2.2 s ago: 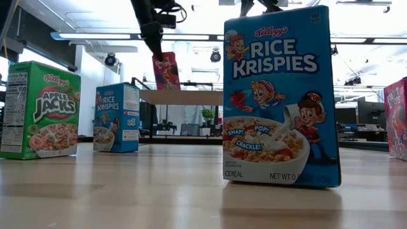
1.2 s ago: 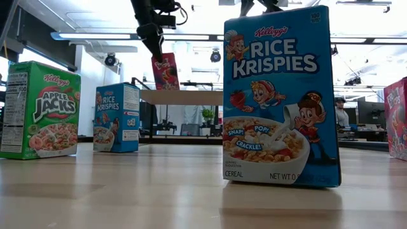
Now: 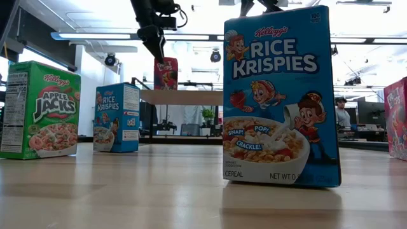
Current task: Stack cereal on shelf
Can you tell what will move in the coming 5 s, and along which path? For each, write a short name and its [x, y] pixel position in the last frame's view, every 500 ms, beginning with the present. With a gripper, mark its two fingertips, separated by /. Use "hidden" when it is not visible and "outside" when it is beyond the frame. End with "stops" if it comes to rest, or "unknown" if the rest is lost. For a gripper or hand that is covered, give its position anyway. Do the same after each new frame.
robot's left gripper: [163, 64]/[161, 63] [162, 63]/[161, 64] [160, 56]/[160, 56] [162, 37]/[164, 36] [159, 12]/[161, 8] outside outside stops
robot's right gripper: [237, 25]/[250, 33] [237, 25]/[250, 33] [237, 25]/[250, 33] [237, 25]/[250, 33] [237, 25]/[250, 33] [234, 23]/[246, 32] [223, 4]/[233, 19] outside outside outside outside

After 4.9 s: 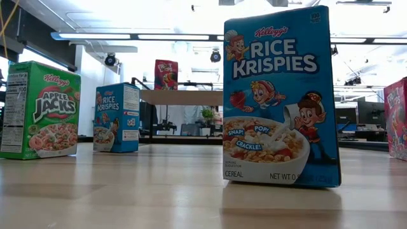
blue Rice Krispies box: [280, 99] [280, 99] [280, 99] [280, 99] [280, 99] [279, 99] [255, 79] [209, 46] [187, 38] [194, 42] [206, 53]
robot's right gripper: outside outside outside [288, 5]/[275, 36] [296, 18]/[279, 51] [297, 39]/[283, 61] [271, 31]/[266, 51] [223, 15]/[224, 31] [192, 8]/[196, 20] [203, 22]/[205, 28] [215, 40]/[214, 41]

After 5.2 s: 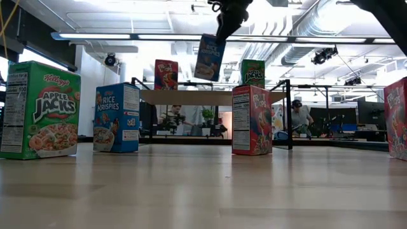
blue Rice Krispies box: [210, 58] [215, 62] [215, 67] [214, 70] [213, 72] [213, 73] [212, 75] stops
robot's right gripper: [218, 44]/[216, 44] [222, 49]/[220, 49] [222, 53]/[220, 53] [220, 54]/[219, 56] [220, 59]/[219, 60] [219, 61]/[218, 62] [217, 61]/[216, 62] [216, 60]/[216, 61] [220, 48]/[221, 48] [229, 18]/[232, 20] outside/[246, 2]

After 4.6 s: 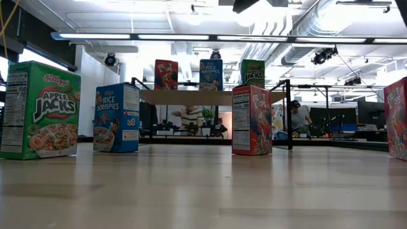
robot's left gripper: outside outside outside outside outside outside outside outside outside outside [57, 26]/[74, 19]
robot's right gripper: [233, 12]/[237, 14] outside/[249, 1] outside outside outside outside outside/[308, 0] outside/[304, 2] outside/[300, 4] stops

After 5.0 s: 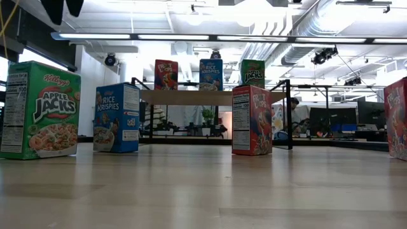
green Apple Jacks box: [41, 111] [41, 111] [41, 111] [40, 111] [40, 110] [47, 102] [79, 65] [128, 26] [153, 16] [158, 24] [174, 6]
robot's left gripper: [57, 24]/[74, 18] [47, 44]/[66, 38] [43, 62]/[63, 58] [39, 76]/[61, 73] [30, 89]/[51, 87] [35, 88]/[47, 85] [72, 44]/[79, 33] [124, 4]/outside [141, 14]/[139, 1] [149, 22]/[145, 13] [166, 6]/outside
robot's right gripper: outside/[298, 4] outside/[298, 4] outside/[297, 4] outside/[297, 4] outside/[295, 4] outside/[294, 3] outside/[294, 3] outside outside outside outside

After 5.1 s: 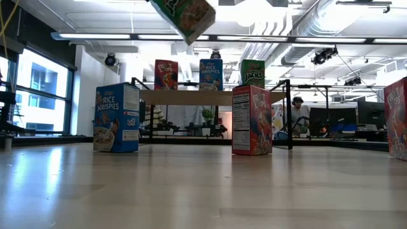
green Apple Jacks box: [177, 2] [187, 0] [193, 0] [194, 0] [195, 0] [195, 0] [198, 0] [226, 0] [249, 0] [261, 0] [271, 0]
robot's left gripper: [169, 2]/outside outside outside outside outside outside outside outside outside stops

